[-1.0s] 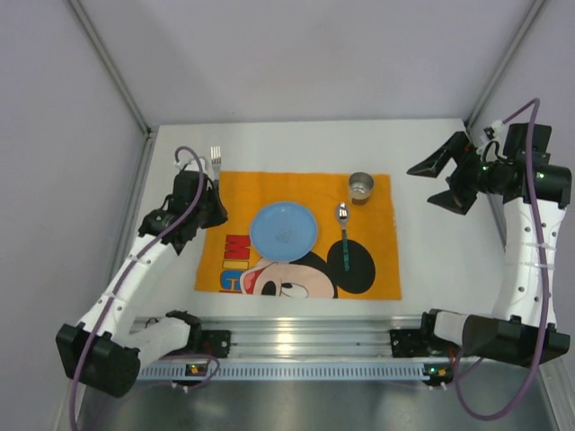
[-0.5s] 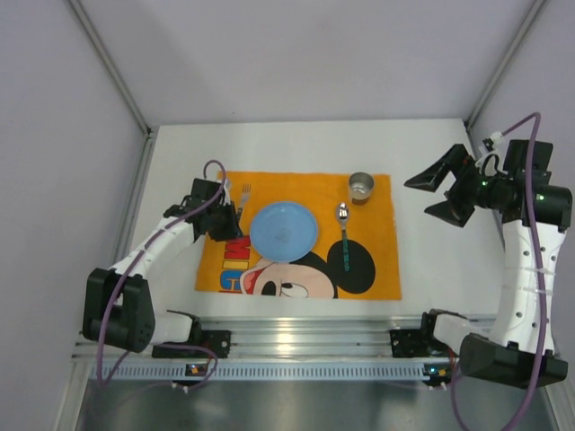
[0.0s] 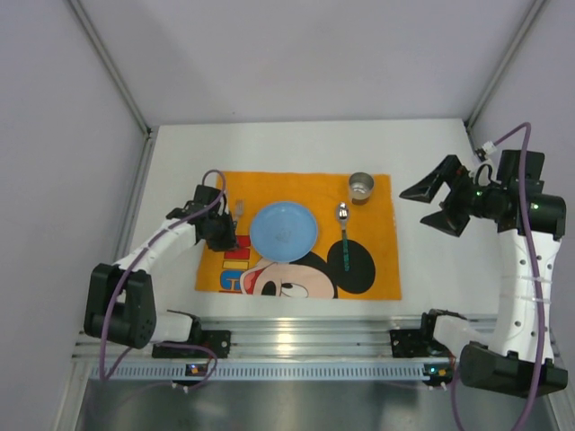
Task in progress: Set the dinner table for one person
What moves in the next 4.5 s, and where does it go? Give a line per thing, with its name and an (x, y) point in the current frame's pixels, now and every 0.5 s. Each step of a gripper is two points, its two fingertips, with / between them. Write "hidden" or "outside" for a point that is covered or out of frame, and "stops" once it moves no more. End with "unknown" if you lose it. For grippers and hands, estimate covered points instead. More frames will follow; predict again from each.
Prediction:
robot's left gripper: (235, 249)/(238, 248) (236, 256)/(243, 255) (228, 252)/(241, 249) (216, 186)/(246, 178) (177, 180)/(211, 177) (188, 208)/(216, 206) (190, 217)/(218, 214) stops
robot's right gripper: (402, 195)/(422, 219) (399, 201)/(419, 224) (398, 209)/(418, 231) (409, 173)/(427, 183) (422, 208)/(452, 201) (426, 216)/(453, 227) (420, 191)/(449, 206) (392, 243)/(422, 247) (337, 222)/(370, 212) (391, 208)/(424, 214)

